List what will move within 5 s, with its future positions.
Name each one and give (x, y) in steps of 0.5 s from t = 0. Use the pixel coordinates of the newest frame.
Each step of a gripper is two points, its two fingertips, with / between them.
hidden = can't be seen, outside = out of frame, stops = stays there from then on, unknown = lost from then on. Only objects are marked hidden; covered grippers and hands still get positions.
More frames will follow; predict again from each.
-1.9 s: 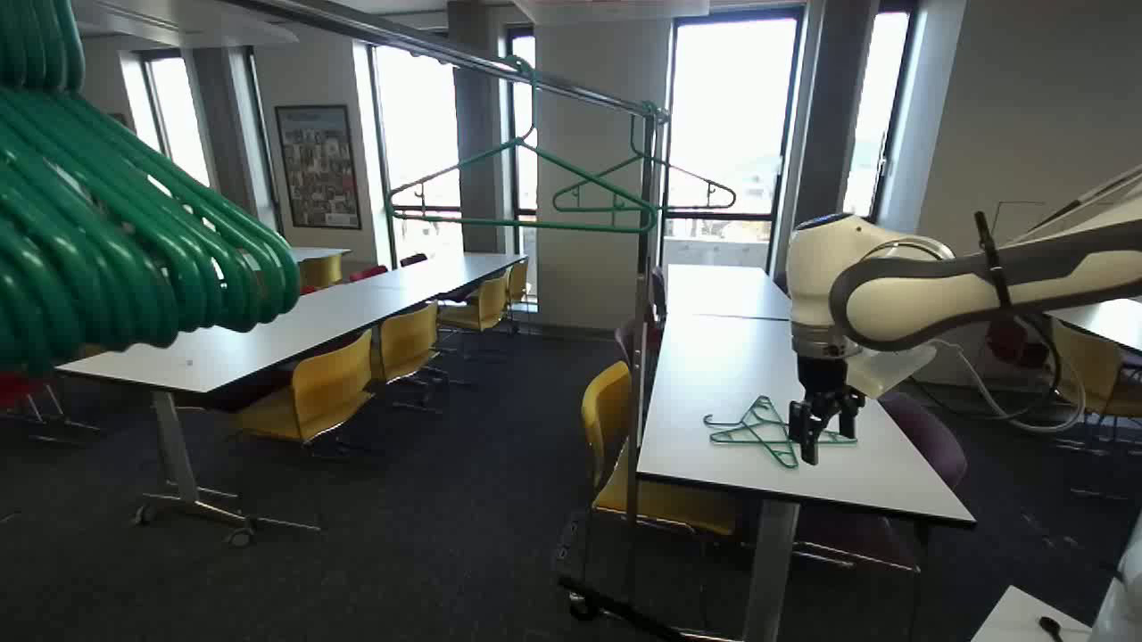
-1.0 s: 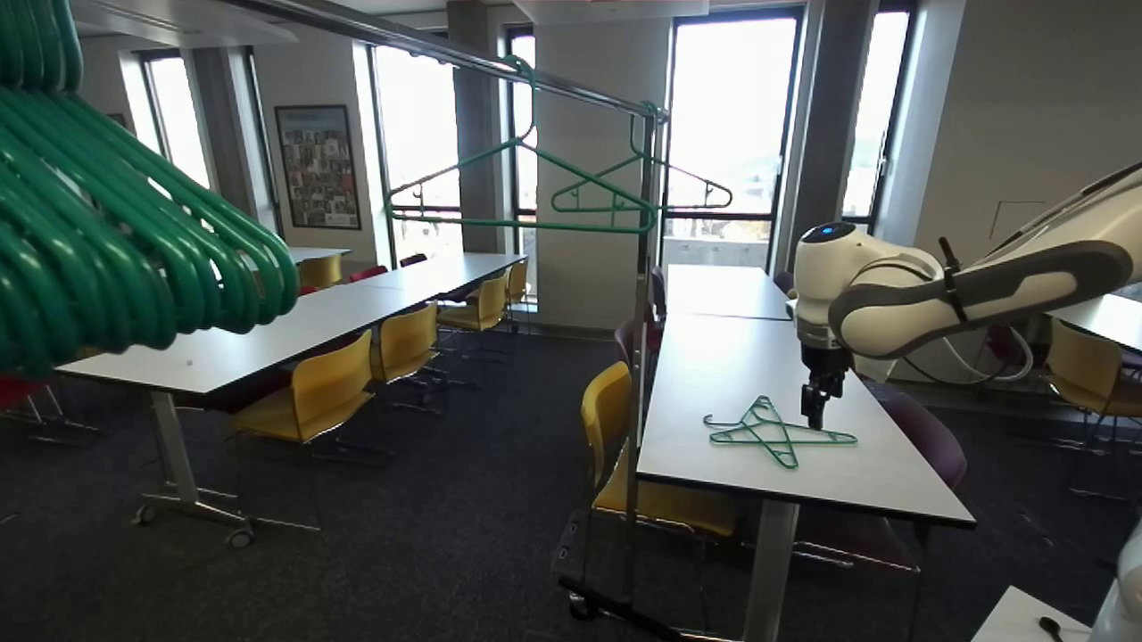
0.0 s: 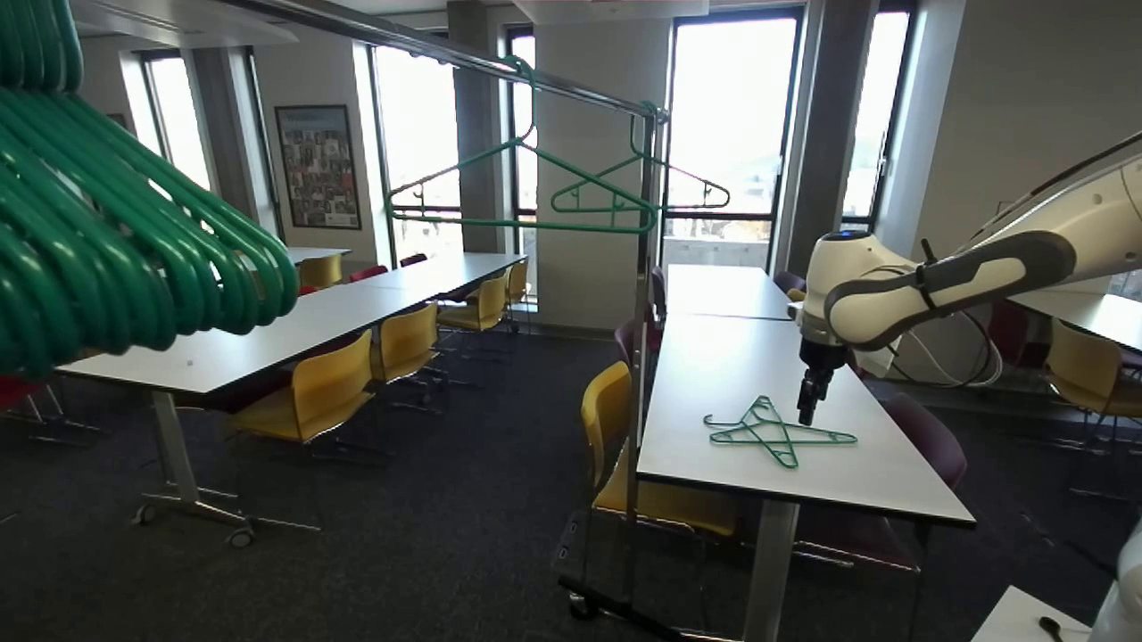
gripper: (817, 398)/(805, 422) (821, 383)/(808, 405) (823, 377)/(810, 396) (810, 392)/(794, 408) (800, 393)/(787, 408) (794, 392)/(791, 406) (791, 395)/(786, 410) (791, 401)/(786, 416) (795, 430)/(793, 446) (787, 441)/(786, 457) (782, 449)/(781, 465)

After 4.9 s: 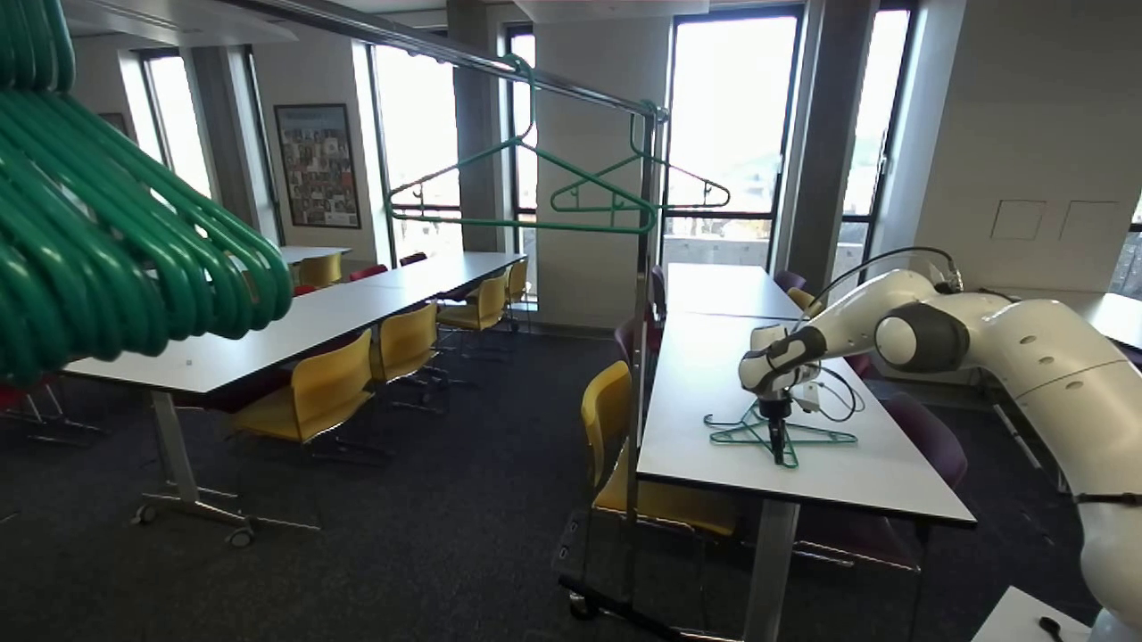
green plastic hanger: (757, 430) (757, 430) (757, 430) (757, 430) (755, 430) (743, 421) (729, 404) (726, 403) (730, 418) stops
gripper: (781, 446)/(781, 463) (783, 453)/(782, 469) (786, 457)/(786, 473) (789, 462)/(788, 473) (788, 463)/(788, 466) (785, 459)/(785, 461) (765, 421)/(765, 423) (767, 388)/(766, 391) (783, 391)/(782, 394) (779, 431)/(778, 439) (806, 427)/(804, 441)

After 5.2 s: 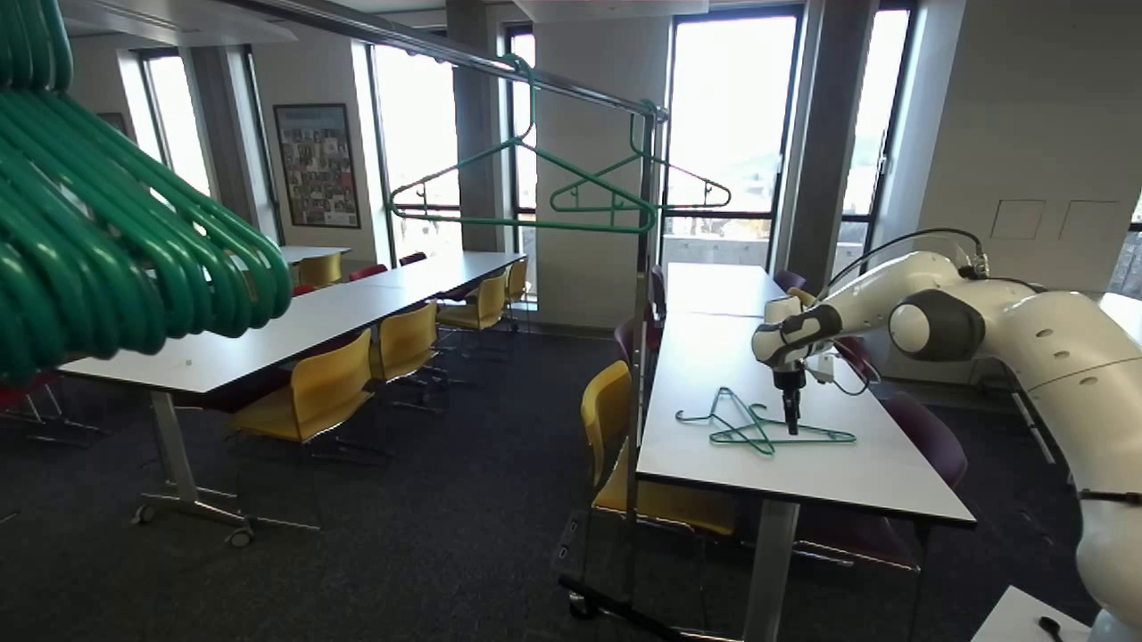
gripper: (797, 418)/(796, 434) (795, 420)/(793, 436) (794, 428)/(793, 444) (780, 434)/(784, 450) (771, 438)/(778, 455) (767, 441)/(775, 458) (764, 443)/(773, 459) (770, 448)/(777, 462) stops

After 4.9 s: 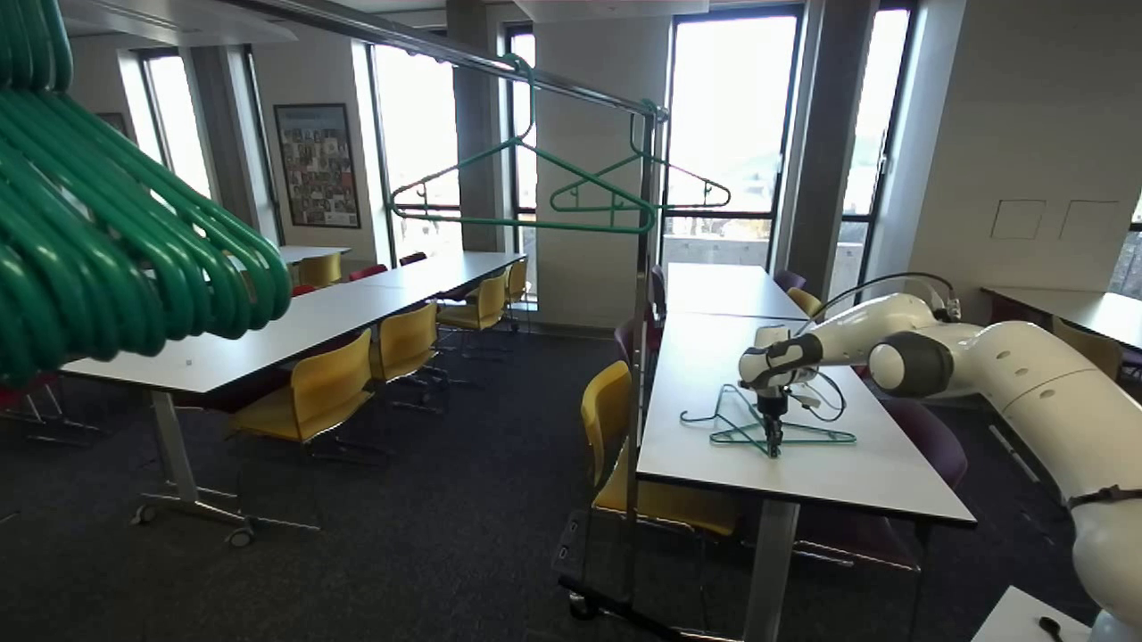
green plastic hanger: (733, 419) (722, 407) (715, 400) (719, 408) (726, 423) (733, 438) (736, 440) (729, 434) (710, 419) (706, 404) (698, 388)
gripper: (773, 454)/(774, 456) (764, 444)/(765, 446) (763, 439)/(764, 441) (762, 452)/(764, 455) (787, 469)/(790, 472) (807, 479)/(811, 482) (817, 474)/(822, 476) (813, 466)/(818, 468) (797, 448)/(804, 449) (798, 426)/(804, 427) (781, 421)/(787, 421)

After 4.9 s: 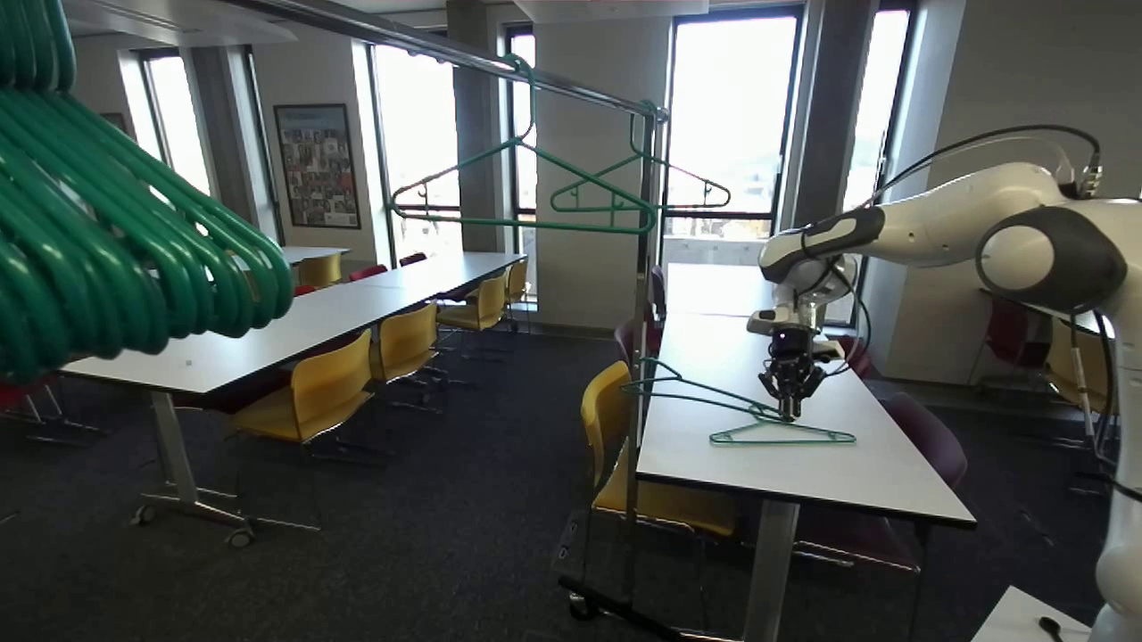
green plastic hanger: (703, 392) (683, 376) (666, 361) (668, 357) (658, 350) (648, 327) (645, 319) (638, 301) (617, 245) (595, 189) (581, 156)
gripper: (787, 421)/(793, 421) (766, 414)/(772, 413) (759, 387)/(765, 386) (762, 374)/(767, 372) (751, 368)/(757, 366) (741, 363)/(747, 362) (733, 363)/(740, 364) (732, 364)/(739, 364) (706, 337)/(713, 338) (675, 271)/(681, 274) (663, 239)/(670, 241)

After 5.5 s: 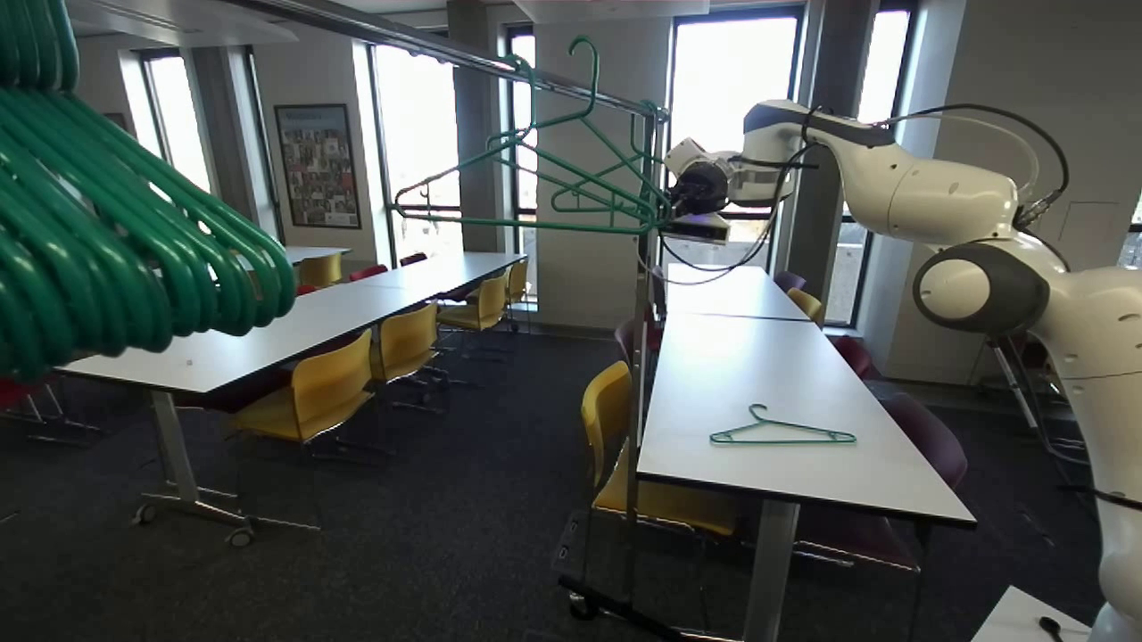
green plastic hanger: (575, 146) (573, 156) (571, 166) stops
gripper: (661, 217)/(668, 218) (658, 206)/(666, 205) (661, 207)/(668, 205) (657, 215)/(688, 211) (664, 221)/(718, 225) (667, 227)/(715, 240) (661, 216)/(708, 237) (667, 201)/(710, 229) (691, 216)/(733, 238) (726, 251)/(769, 260) (722, 270)/(763, 267)

